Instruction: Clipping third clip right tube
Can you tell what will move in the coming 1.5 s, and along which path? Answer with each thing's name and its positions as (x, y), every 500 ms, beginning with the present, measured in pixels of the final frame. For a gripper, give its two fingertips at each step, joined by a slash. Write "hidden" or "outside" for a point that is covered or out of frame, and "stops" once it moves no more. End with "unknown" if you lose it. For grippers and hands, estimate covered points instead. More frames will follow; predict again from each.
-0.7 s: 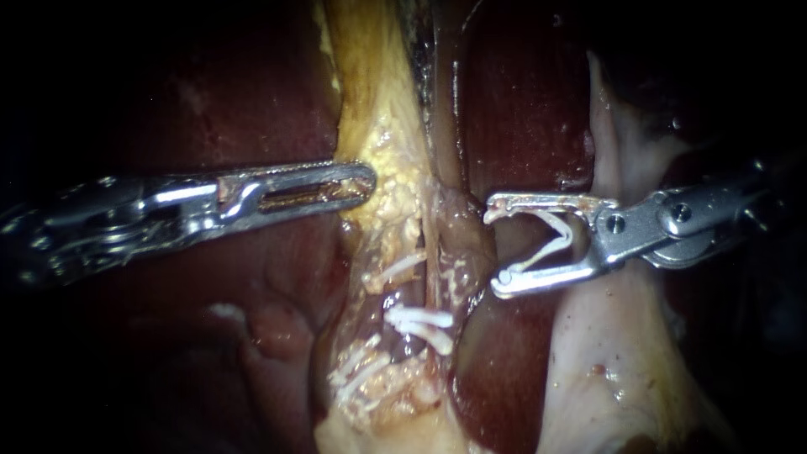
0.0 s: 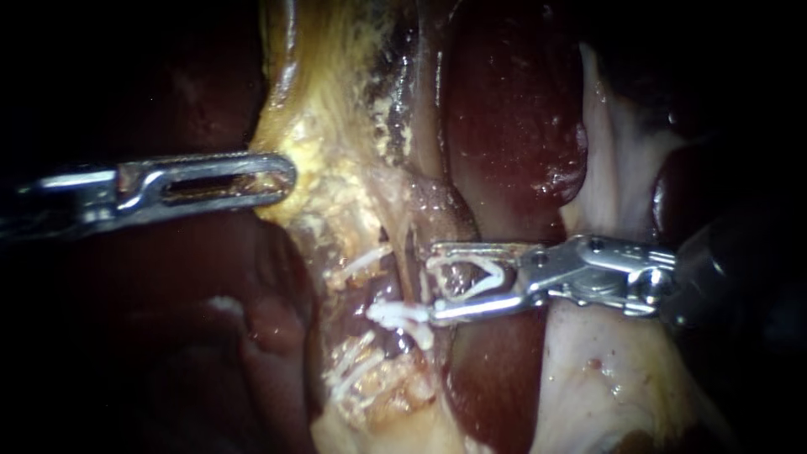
white surgical clip: (465, 277) (420, 281) hidden hidden
left gripper: (295, 173)/(290, 184) (285, 177)/(280, 188) (282, 175)/(276, 186) (279, 173)/(273, 185)
right gripper: (427, 248)/(430, 315) (383, 255)/(383, 311) (363, 258)/(363, 295) (343, 261)/(343, 279)

